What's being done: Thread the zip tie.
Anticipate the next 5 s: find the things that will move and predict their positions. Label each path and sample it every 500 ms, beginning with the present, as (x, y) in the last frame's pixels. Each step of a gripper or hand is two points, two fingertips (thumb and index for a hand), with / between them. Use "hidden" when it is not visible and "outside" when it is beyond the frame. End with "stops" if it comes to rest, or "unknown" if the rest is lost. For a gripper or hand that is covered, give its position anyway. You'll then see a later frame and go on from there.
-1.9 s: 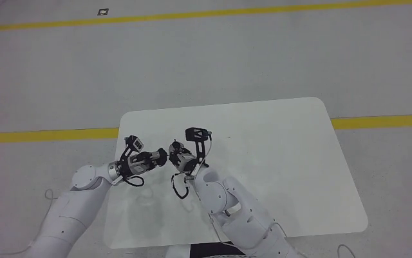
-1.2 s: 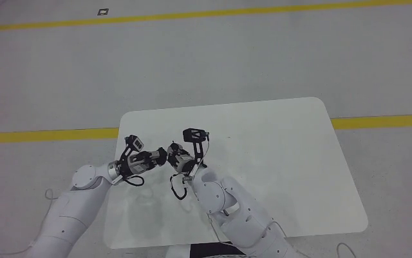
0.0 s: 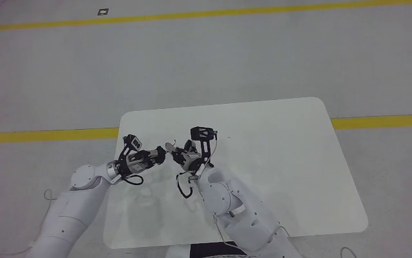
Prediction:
black zip tie: (172, 148) (168, 145) (165, 142) (164, 140) (165, 140) (168, 139) (166, 138) stops
black zip tie: (159, 154) (157, 152) (155, 150) (154, 149) (156, 148) stops
robot's left gripper: (165, 151)/(165, 151) (163, 148)/(163, 148) (160, 148)/(159, 148) (158, 146)/(158, 146) (161, 147)/(161, 147) (164, 147)/(163, 146) (161, 145)/(161, 145) stops
robot's right gripper: (166, 145)/(185, 145) (165, 148)/(196, 147) (163, 152)/(187, 152) (164, 152)/(181, 156) (175, 148)/(171, 163) (177, 146)/(168, 165) (181, 141)/(165, 164) (174, 141)/(163, 157) (170, 142)/(162, 153) (169, 140)/(162, 150) (169, 139)/(163, 147)

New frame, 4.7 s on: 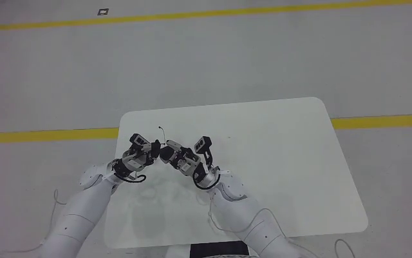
robot's right gripper: (169, 140)/(162, 150) (168, 139)/(162, 147) (168, 138)/(163, 144) (169, 138)/(165, 142) (168, 140)/(167, 141) (169, 141)/(169, 141) (170, 139)/(165, 146) (167, 140)/(164, 144) stops

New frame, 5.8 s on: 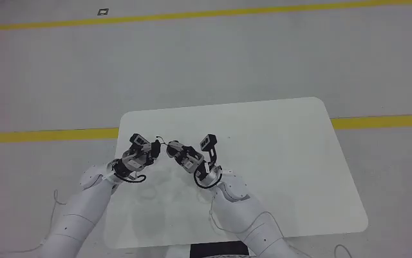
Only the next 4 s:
black zip tie: (165, 143) (167, 144) (169, 144) (171, 146) (172, 147) (173, 149) (173, 149) (174, 149) (164, 152)
robot's right gripper: (169, 142)/(169, 142) (172, 142)/(172, 142) (175, 142)/(175, 143) (176, 143)/(176, 143) (176, 144)/(176, 145) (176, 146)/(175, 146) (176, 147)/(176, 147) stops

